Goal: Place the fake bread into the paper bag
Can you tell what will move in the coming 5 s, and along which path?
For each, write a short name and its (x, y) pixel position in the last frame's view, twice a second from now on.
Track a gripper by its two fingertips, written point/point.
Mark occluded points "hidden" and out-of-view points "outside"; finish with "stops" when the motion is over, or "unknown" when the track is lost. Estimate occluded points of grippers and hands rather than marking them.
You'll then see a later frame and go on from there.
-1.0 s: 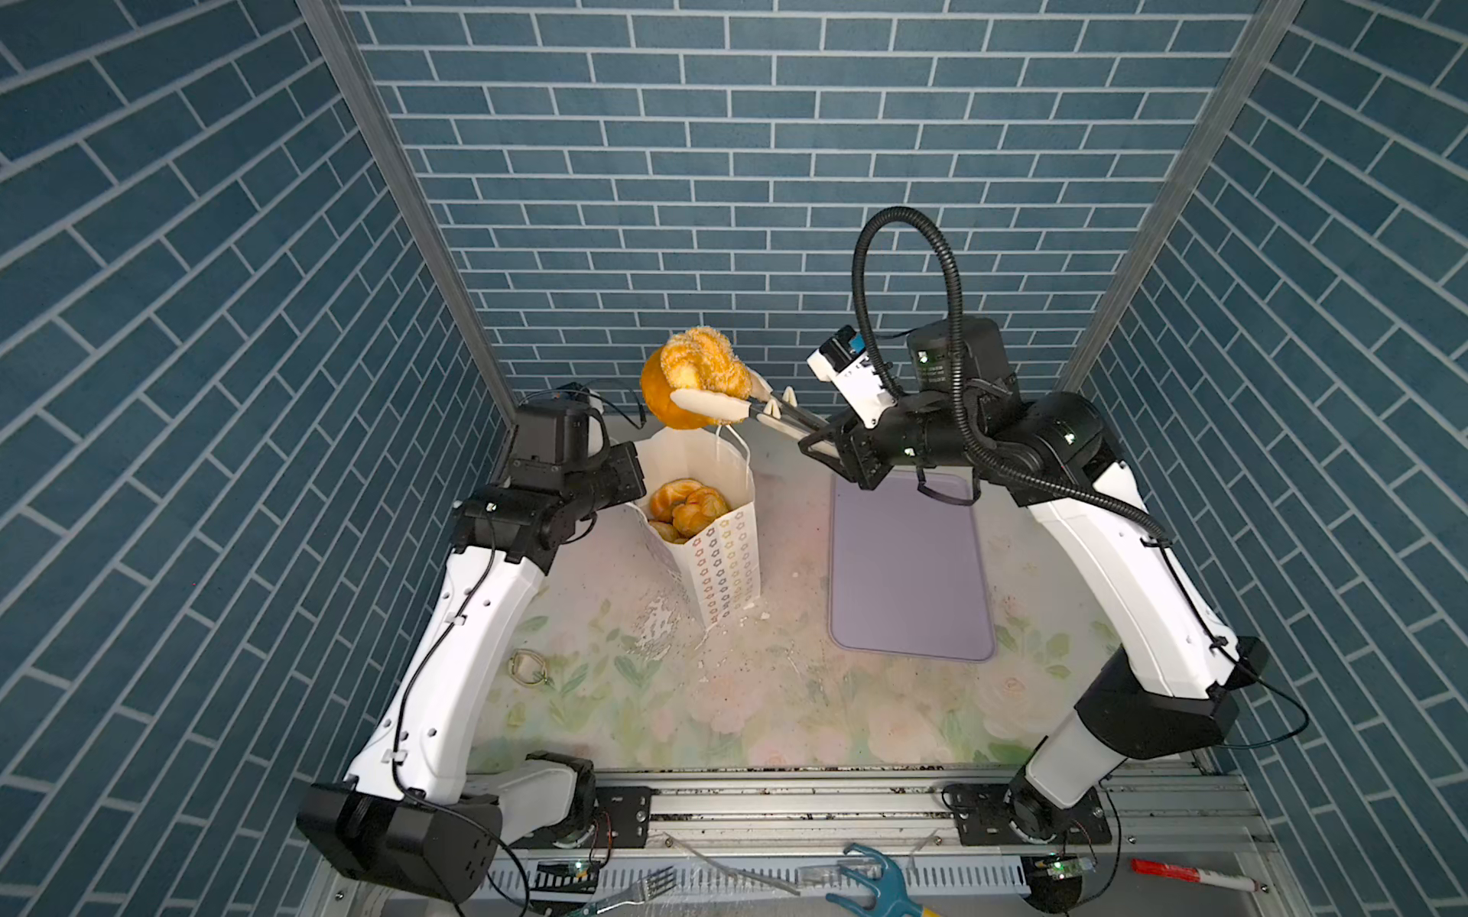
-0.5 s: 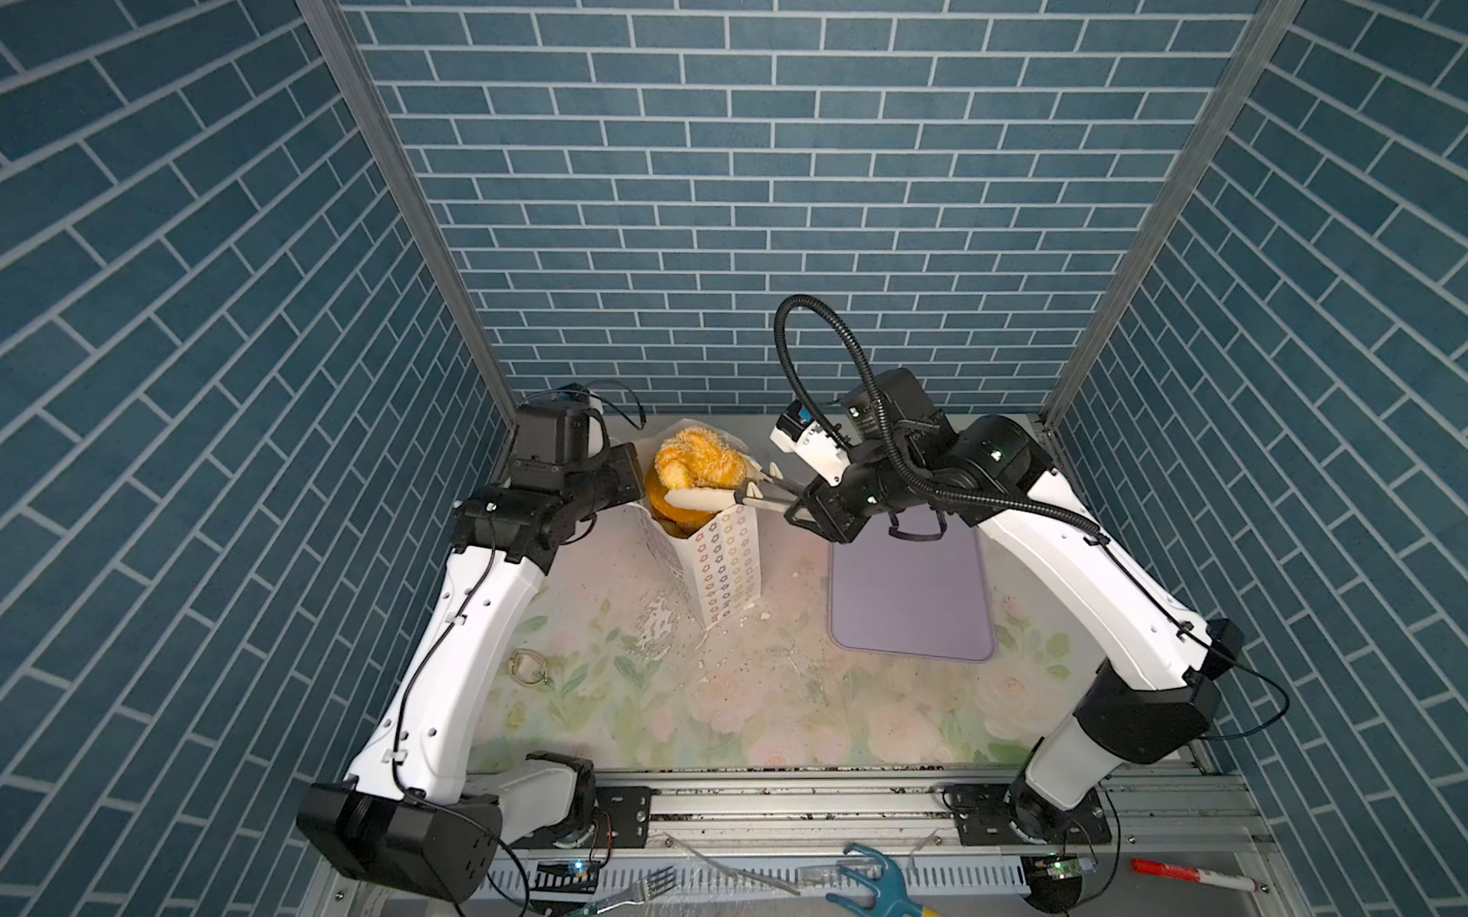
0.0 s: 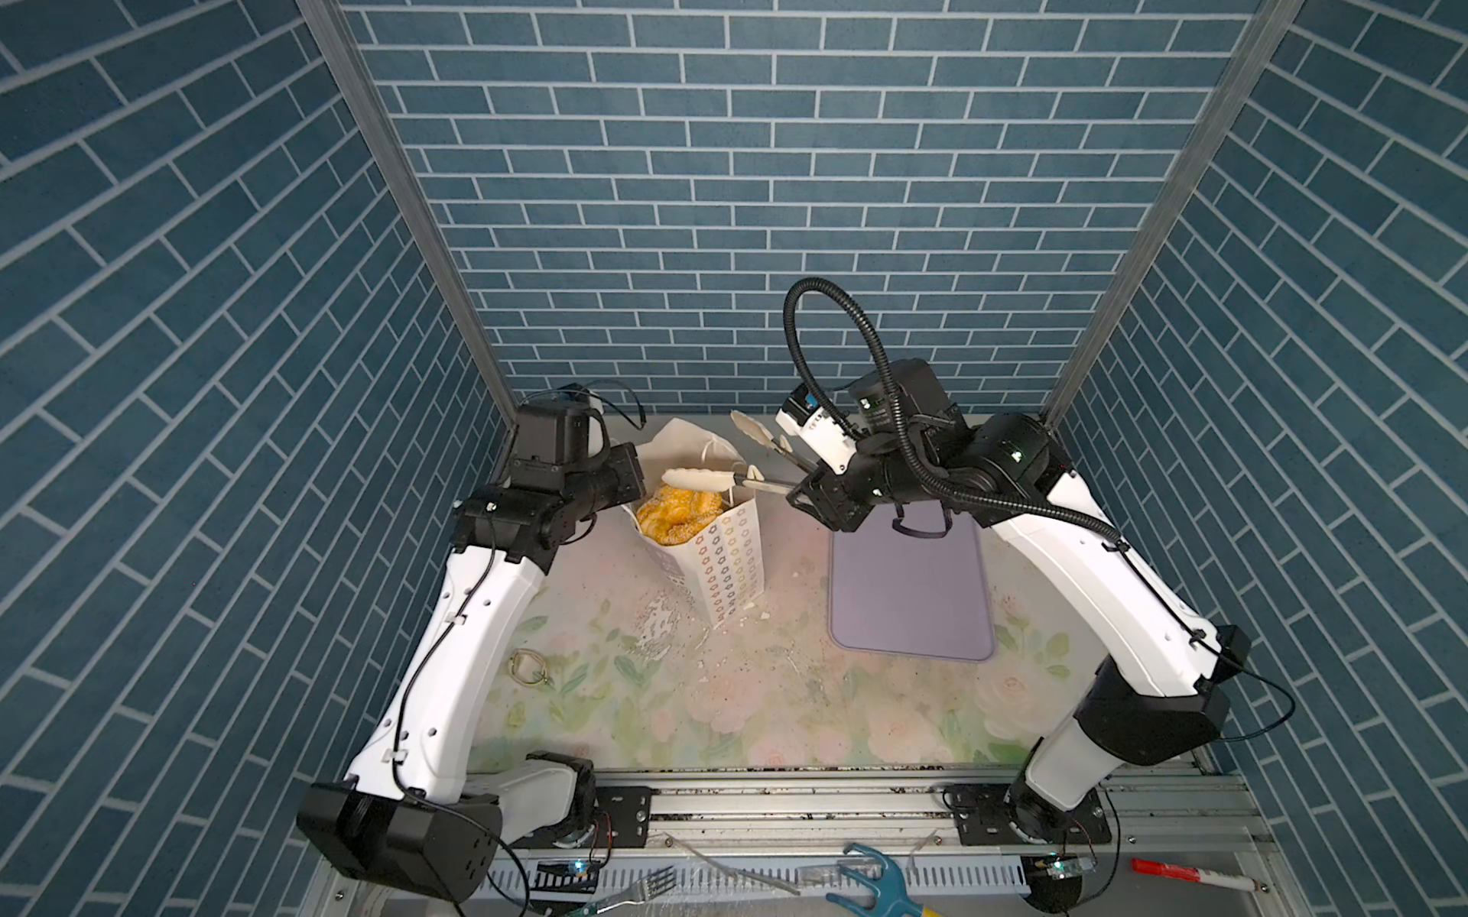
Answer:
white-tipped tongs: (750, 470) (778, 450) (820, 471) (825, 472) (801, 461) (789, 431) (798, 405) (821, 397) (869, 420) (810, 479) (791, 509)
robot's left gripper: (634, 466)/(634, 466) (634, 466)/(634, 466) (635, 466)/(635, 466) (635, 466)/(635, 466) (636, 466)/(636, 466) (636, 466)/(636, 466) (635, 465)/(635, 465) (628, 451)/(638, 448) (567, 444)/(611, 431) (501, 479)/(550, 458) (510, 491)/(557, 470)
robot's right gripper: (791, 500)/(813, 474) (814, 473)/(837, 451) (846, 501)/(868, 476) (857, 508)/(879, 483) (828, 492)/(848, 468) (805, 473)/(828, 449) (814, 437)/(841, 418) (850, 438)/(878, 420) (881, 454)/(909, 445) (819, 501)/(842, 497) (786, 520)/(811, 517)

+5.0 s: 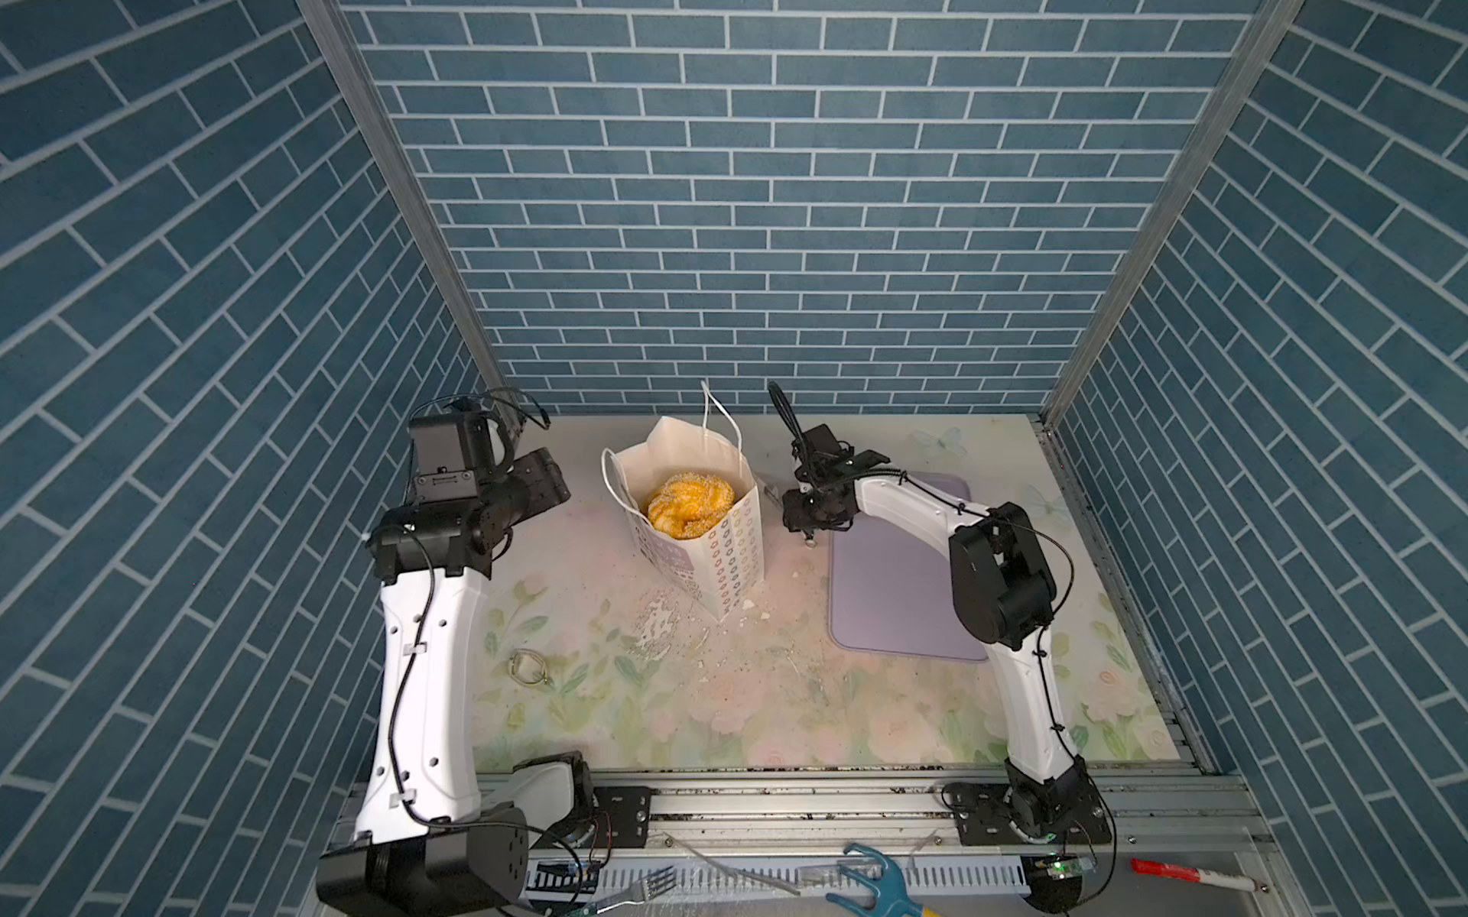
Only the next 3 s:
robot's left gripper: (510, 491)/(557, 470) (513, 501)/(559, 480) (503, 577)/(549, 556) (559, 587)/(601, 580) (570, 549)/(614, 545) (576, 541)/(620, 540) (576, 557)/(624, 556)
robot's right gripper: (786, 520)/(811, 517) (786, 481)/(835, 476) (956, 466)/(1020, 473) (974, 570)/(1032, 576) (976, 542)/(1032, 549) stops

